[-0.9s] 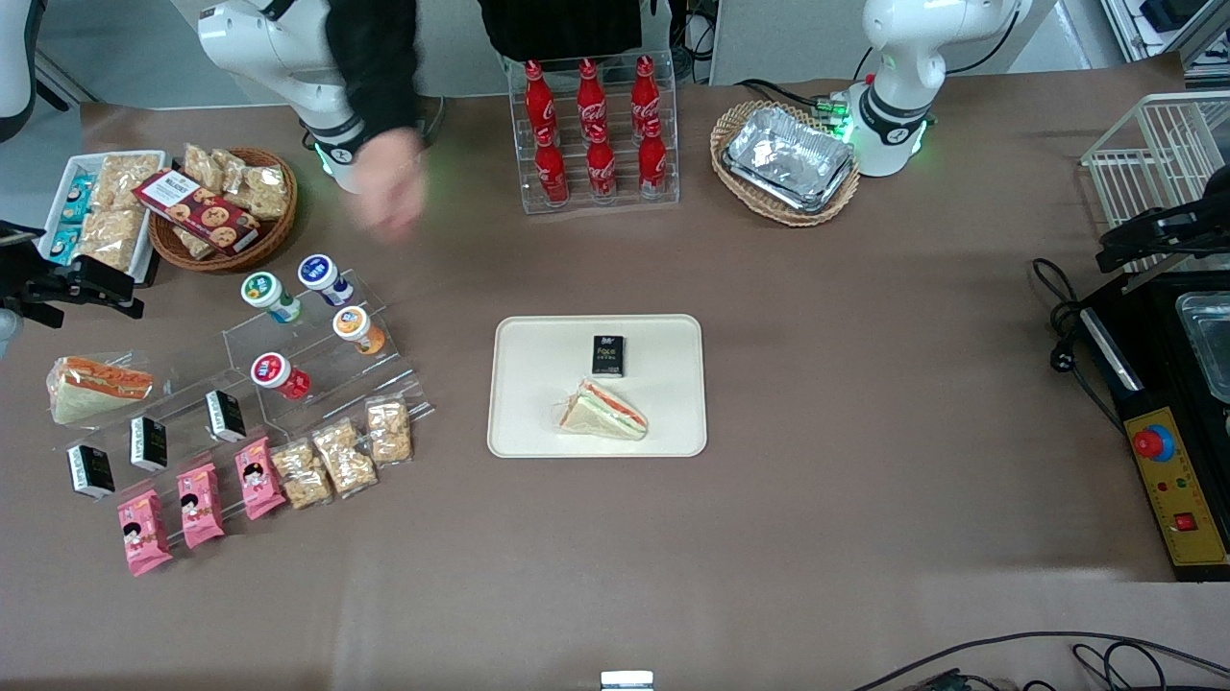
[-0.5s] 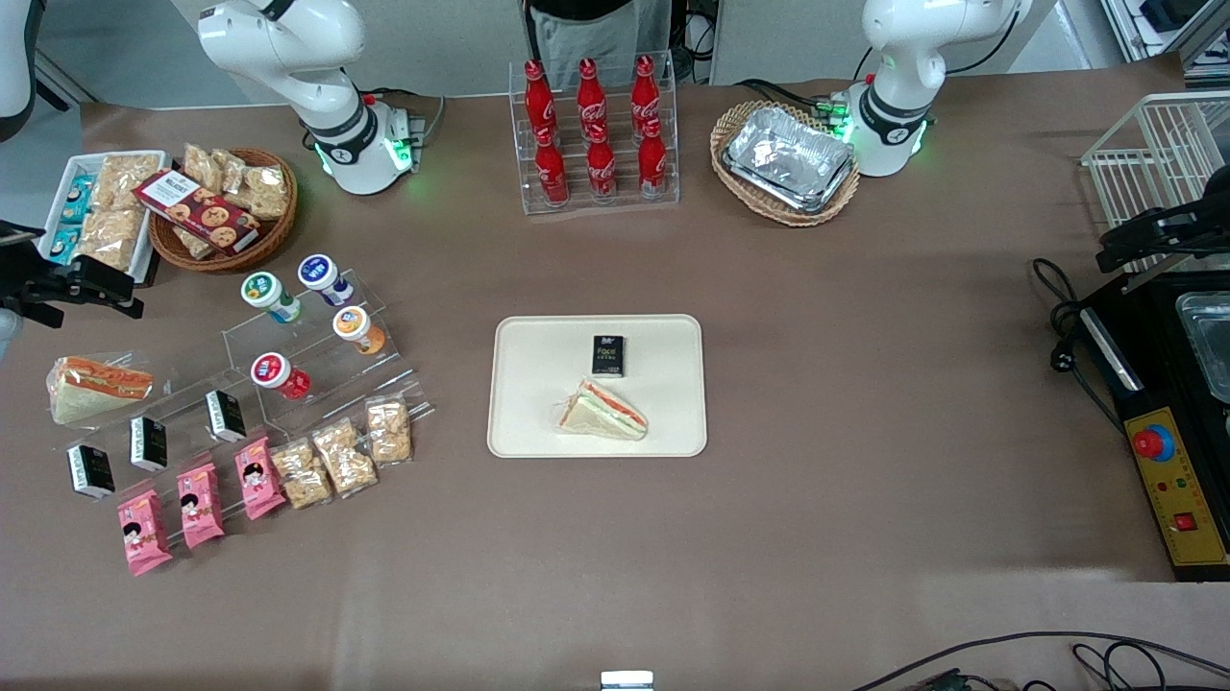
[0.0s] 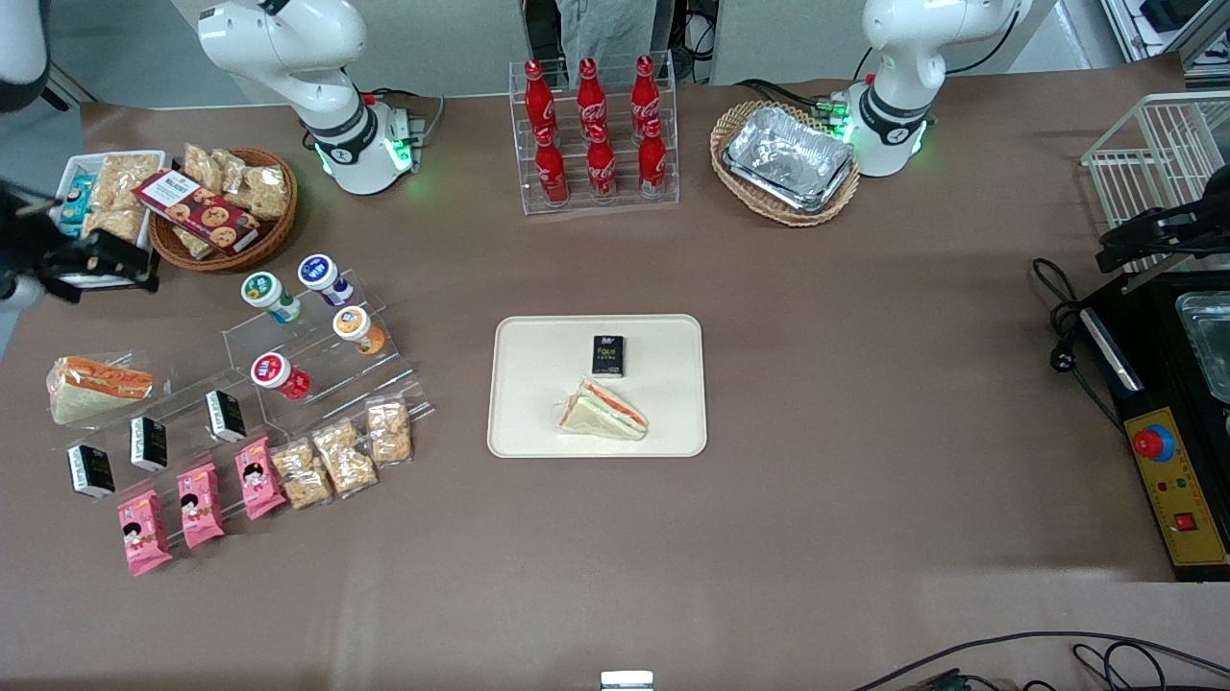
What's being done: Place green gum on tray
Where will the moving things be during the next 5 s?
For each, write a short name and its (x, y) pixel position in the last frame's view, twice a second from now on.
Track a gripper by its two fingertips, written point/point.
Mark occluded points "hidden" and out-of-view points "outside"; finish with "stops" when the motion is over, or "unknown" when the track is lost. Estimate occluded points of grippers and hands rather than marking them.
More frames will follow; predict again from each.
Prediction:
green-lidded gum bottle: (271, 296) (271, 296) (271, 296) (271, 296) (271, 296) (271, 296) (271, 296) (264, 299) (216, 273) (309, 245) hidden
gripper: (84, 296)/(155, 286) (133, 229)/(200, 219) (163, 259)/(226, 249) (206, 294)/(263, 285) (223, 299)/(278, 291) (225, 300)/(279, 293) (240, 302)/(279, 297) (243, 303)/(275, 299) (176, 276)/(214, 270) (261, 225)/(304, 223) (437, 269)/(474, 272)

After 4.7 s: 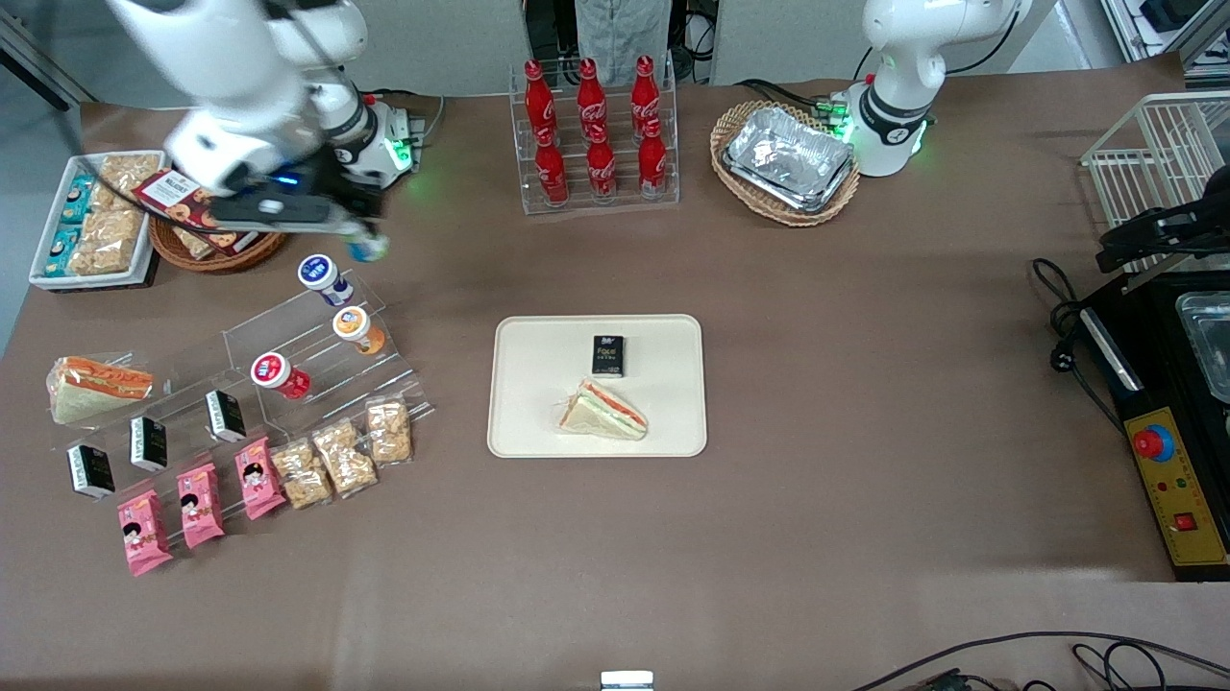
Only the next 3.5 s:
green-lidded gum bottle: (359, 236) hidden hidden hidden hidden hidden (529, 353) (529, 353)
gripper: (328, 227)/(370, 227) (470, 293)/(505, 296) (510, 336)/(541, 339) (517, 347)/(547, 350) (513, 356)/(542, 359) (506, 354)/(551, 361) (467, 362)/(518, 371) (309, 346)/(372, 352)

